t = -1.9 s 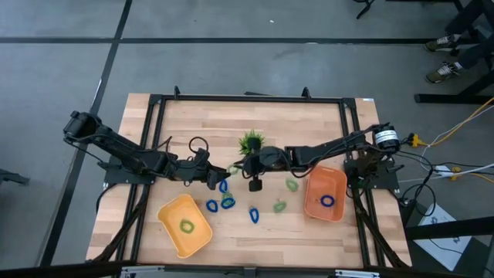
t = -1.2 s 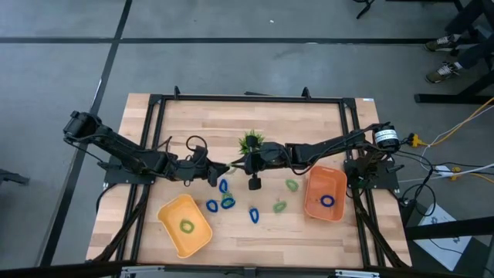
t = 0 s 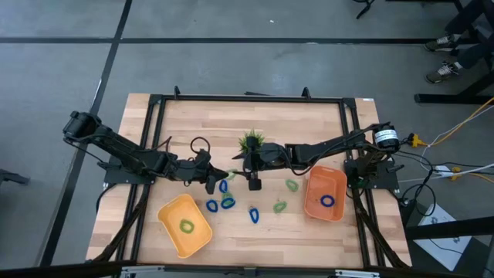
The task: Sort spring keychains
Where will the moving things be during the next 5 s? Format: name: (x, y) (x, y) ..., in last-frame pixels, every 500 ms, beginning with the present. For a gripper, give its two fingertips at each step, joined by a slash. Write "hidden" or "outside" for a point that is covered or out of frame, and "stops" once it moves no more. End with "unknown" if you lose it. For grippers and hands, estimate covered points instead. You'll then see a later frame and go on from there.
green spring keychain: (230, 175) (226, 172) (220, 167) (215, 165) (208, 188) (200, 203) (193, 216) (193, 215) (190, 209) (187, 208) hidden
robot's left gripper: (228, 174)/(228, 175) (223, 170)/(223, 170) (217, 165)/(217, 166) (211, 162)/(211, 162) (206, 183)/(206, 184) (198, 204)/(198, 205) (191, 214)/(192, 214) (193, 211)/(193, 212) (188, 207)/(188, 208) (186, 209)/(186, 210) (185, 204)/(189, 207)
robot's right gripper: (233, 172)/(233, 159) (236, 185)/(234, 172) (241, 190)/(239, 178) (246, 193)/(245, 180) (253, 199)/(252, 186) (258, 201)/(257, 189) (258, 201)/(257, 189) (258, 201)/(257, 189) (259, 201)/(256, 189) (259, 201)/(257, 189) (263, 200)/(262, 188)

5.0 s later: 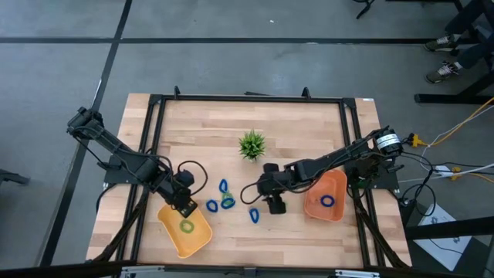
green spring keychain: hidden hidden hidden (279, 206) (279, 206) (279, 206) hidden hidden (272, 195) (267, 182) (260, 177)
robot's left gripper: (185, 204)/(189, 207) (192, 200)/(195, 203) (219, 182)/(221, 186) (225, 182)/(227, 185) (227, 177)/(229, 180) (228, 174)/(230, 177) (224, 174)/(226, 177) (198, 157)/(201, 160) (209, 165)/(211, 168) (222, 173)/(224, 176) (231, 172)/(233, 175)
robot's right gripper: (263, 200)/(262, 188) (270, 201)/(269, 190) (278, 207)/(278, 195) (281, 206)/(281, 194) (282, 206)/(281, 195) (282, 202)/(281, 196) (279, 197)/(279, 197) (271, 198)/(271, 198) (271, 195)/(271, 195) (269, 176)/(269, 176) (259, 174)/(259, 174)

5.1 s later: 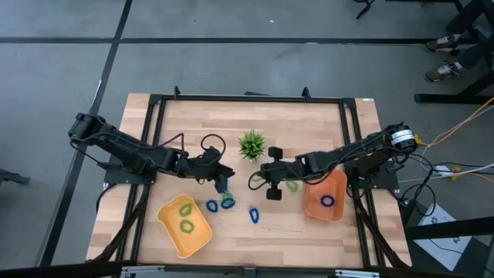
green spring keychain: (259, 177) (256, 175) (255, 174) (254, 174) (253, 173) (250, 174) (237, 175) (221, 179) (207, 188) (200, 196) (197, 198)
robot's left gripper: (233, 170)/(235, 173) (241, 169)/(243, 172) (244, 173)/(248, 178) (247, 171)/(250, 177) (247, 173)/(248, 174) (247, 173)/(247, 174) (235, 174)/(235, 174) (221, 175)/(221, 176) (207, 188)/(207, 188) (200, 195)/(201, 196) (197, 192)/(198, 193)
robot's right gripper: (258, 174)/(258, 174) (254, 171)/(254, 171) (253, 171)/(253, 171) (252, 172)/(252, 172) (250, 171)/(250, 171) (251, 174)/(251, 169) (252, 178)/(252, 167) (253, 180)/(254, 169) (258, 182)/(259, 172) (264, 187)/(265, 177) (266, 190)/(267, 180)

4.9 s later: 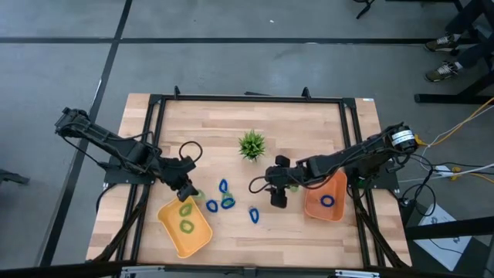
green spring keychain: (198, 195) (194, 207) (190, 218) (190, 221) (191, 222) (193, 221) stops
robot's left gripper: (198, 193)/(198, 194) (195, 194)/(196, 194) (189, 214)/(189, 214) (189, 221)/(189, 222) (192, 217)/(193, 218) (194, 213)/(197, 216) (194, 213)/(197, 216) (205, 204)/(207, 207) (223, 193)/(224, 197) (225, 184)/(227, 187) (221, 179)/(224, 182)
robot's right gripper: (266, 189)/(267, 179) (266, 190)/(267, 180) (266, 190)/(268, 180) (267, 190)/(268, 180) (265, 190)/(266, 179) (265, 190)/(265, 179) (265, 190)/(265, 179) (268, 194)/(269, 183) (270, 200)/(271, 189) (270, 200)/(271, 189) (261, 194)/(262, 183)

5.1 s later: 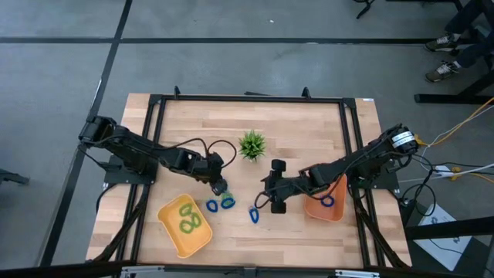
blue spring keychain: hidden hidden hidden hidden (239, 173) (241, 173) (242, 173) (242, 172) (243, 172) (251, 183) (264, 194)
robot's left gripper: (221, 179)/(223, 181) (219, 181)/(221, 184) (220, 182)/(223, 185) (221, 182)/(221, 183) (235, 173)/(235, 174) (240, 172)/(240, 172) (239, 168)/(239, 168) (239, 169)/(240, 169) (240, 173)/(241, 174) (242, 176)/(244, 180) (245, 171)/(249, 179)
robot's right gripper: (261, 192)/(261, 181) (258, 187)/(259, 176) (259, 187)/(259, 177) (259, 190)/(260, 179) (255, 189)/(255, 178) (249, 178)/(251, 168) (244, 177)/(245, 167) (244, 169)/(244, 165) (246, 169)/(246, 168) (255, 181)/(255, 181) (265, 194)/(265, 194)

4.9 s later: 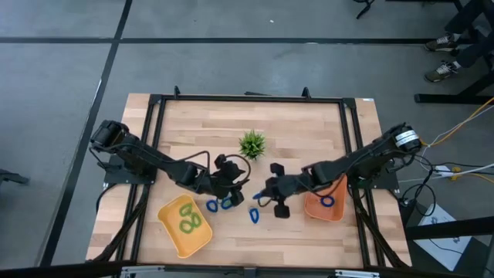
blue spring keychain: (259, 195) (282, 188) (310, 184) (316, 191) (320, 195) hidden hidden hidden hidden hidden hidden
robot's left gripper: (245, 172)/(249, 180) (246, 167)/(249, 174) (246, 167)/(249, 174) (246, 168)/(249, 174) (246, 173)/(249, 179) (246, 173)/(249, 180) (245, 187)/(247, 193) (227, 197)/(230, 202) (225, 199)/(227, 205) (224, 199)/(226, 204) (228, 202)/(228, 204)
robot's right gripper: (261, 194)/(261, 194) (284, 187)/(284, 187) (310, 183)/(310, 183) (315, 188)/(315, 185) (319, 184)/(321, 180) (304, 187)/(305, 181) (291, 184)/(292, 178) (286, 181)/(287, 176) stops

